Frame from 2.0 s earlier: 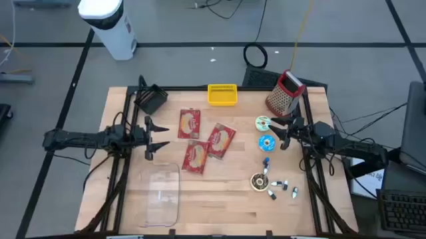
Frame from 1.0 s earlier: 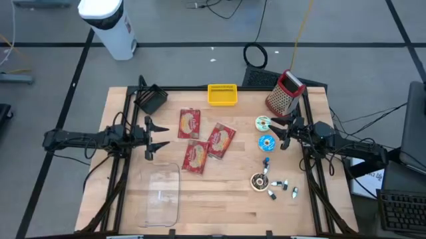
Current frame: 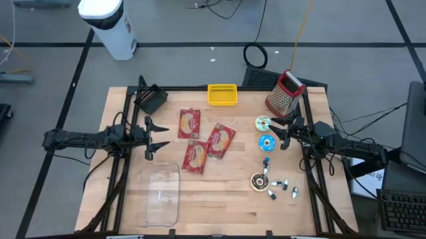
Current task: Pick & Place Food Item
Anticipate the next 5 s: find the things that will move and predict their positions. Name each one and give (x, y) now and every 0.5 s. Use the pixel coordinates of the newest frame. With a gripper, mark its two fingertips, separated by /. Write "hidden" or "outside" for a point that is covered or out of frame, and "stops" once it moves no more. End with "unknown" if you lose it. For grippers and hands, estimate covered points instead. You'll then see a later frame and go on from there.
robot's right gripper: (267, 128)/(269, 122) (267, 128)/(269, 122) (267, 128)/(269, 122) (267, 128)/(269, 122) (268, 127)/(269, 122) (268, 125)/(269, 122) (274, 139)/(271, 132) (274, 154)/(270, 147) (272, 156)/(267, 149) (263, 152)/(259, 144) (263, 182)/(264, 173)

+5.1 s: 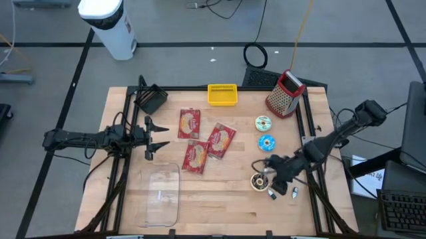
small bottle with white cap and teal label: (295, 193) hidden (295, 193) (293, 193) (289, 195) (285, 197) hidden hidden hidden hidden (222, 133)
robot's left gripper: (169, 130)/(170, 142) (169, 130)/(170, 142) (169, 130)/(170, 142) (169, 130)/(170, 142) (169, 130)/(170, 142) (169, 130)/(170, 142) (169, 130)/(170, 142) (166, 126)/(167, 138) (173, 123)/(174, 132) (203, 126)/(206, 140) (222, 128)/(223, 143)
robot's right gripper: (272, 188)/(276, 181) (294, 195)/(303, 192) (292, 193)/(300, 191) (294, 192)/(298, 191) (289, 194)/(291, 193) (275, 196)/(275, 194) (258, 182)/(257, 179) (242, 152)/(242, 148) (232, 137)/(232, 133) (219, 135)/(219, 131) (219, 135)/(219, 131)

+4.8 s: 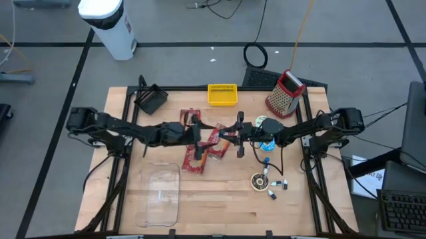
robot's left gripper: (216, 128)/(218, 143) (224, 125)/(226, 139) (223, 124)/(225, 138) (224, 126)/(225, 140) (224, 129)/(225, 136) (224, 131)/(224, 133) (197, 107)/(198, 109) (164, 96)/(165, 97) (149, 101)/(151, 101) (149, 103)/(152, 103) (146, 101)/(155, 104)
robot's right gripper: (219, 135)/(219, 131) (219, 136)/(219, 132) (219, 135)/(219, 132) (219, 136)/(219, 132) (219, 136)/(219, 132) (219, 134)/(219, 129) (225, 135)/(226, 125) stops

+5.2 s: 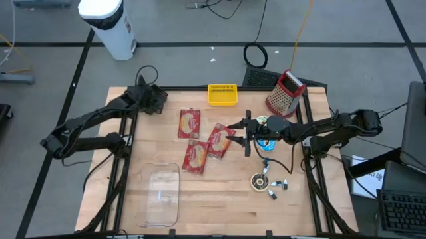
small bottle with blue cap: (266, 161) (266, 161) hidden (266, 161) (266, 161) (265, 161) (264, 163) (262, 164) (251, 154) (240, 144) (233, 139)
robot's left gripper: (146, 98)/(156, 101) (163, 91)/(170, 97) (175, 96)/(181, 103) (180, 97)/(186, 104) (180, 97)/(186, 104) (180, 97)/(186, 104) (180, 97)/(186, 104) (181, 98)/(187, 105) (197, 110)/(200, 120) (223, 130)/(223, 142) (230, 133)/(229, 145)
robot's right gripper: (226, 136)/(227, 128) (245, 146)/(247, 138) (263, 162)/(264, 155) (268, 166)/(271, 159) (263, 165)/(266, 159) (260, 162)/(263, 156) (260, 160)/(262, 154) (258, 158)/(258, 157) (243, 144)/(244, 142) (234, 141)/(235, 139) (226, 142)/(226, 140)

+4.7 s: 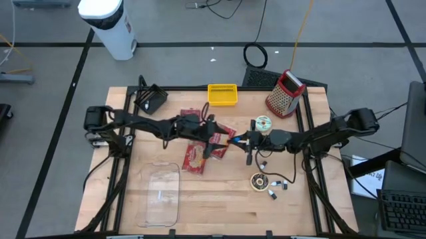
small bottle with blue cap: (235, 140) (231, 139) (227, 138) (227, 135) (220, 121) (197, 105) (169, 95) (157, 93) hidden hidden hidden
robot's left gripper: (229, 133)/(228, 146) (230, 133)/(229, 145) (229, 136)/(229, 142) (229, 135)/(229, 138) (225, 121)/(225, 124) (202, 105)/(203, 108) (167, 94)/(169, 95) (150, 93)/(153, 93) (151, 94)/(154, 94) (151, 94)/(154, 94) (166, 92)/(168, 94)
robot's right gripper: (230, 141)/(230, 139) (222, 142)/(223, 140) (221, 141)/(221, 139) (221, 139)/(222, 135) (228, 140)/(230, 128) (232, 141)/(233, 129) (232, 139)/(234, 128) (232, 139)/(234, 128) (232, 139)/(234, 128) (232, 139)/(234, 128) (235, 145)/(235, 134)

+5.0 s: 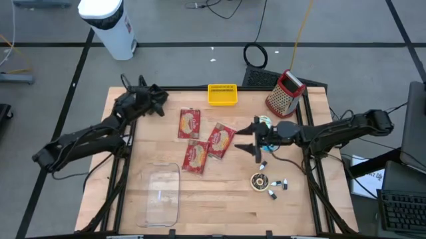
small dark bottle with white cap: (286, 185) (286, 185) hidden hidden hidden hidden hidden hidden (249, 162) (232, 137) (221, 133)
robot's left gripper: (166, 92)/(168, 94) (175, 103)/(177, 110) (177, 105)/(179, 115) (177, 107)/(180, 116) (177, 108)/(180, 117) (177, 107)/(180, 117) (177, 108)/(180, 117) (177, 108)/(180, 117) (177, 108)/(180, 117) (179, 107)/(181, 116) (203, 122)/(203, 133)
robot's right gripper: (235, 145)/(235, 134) (242, 168)/(239, 156) (276, 181)/(284, 176) (280, 186)/(290, 184) (283, 186)/(293, 183) (283, 187)/(291, 185) (283, 189)/(286, 188) (273, 194)/(275, 193) (243, 163)/(244, 161) (230, 137)/(231, 134) (218, 133)/(218, 130)

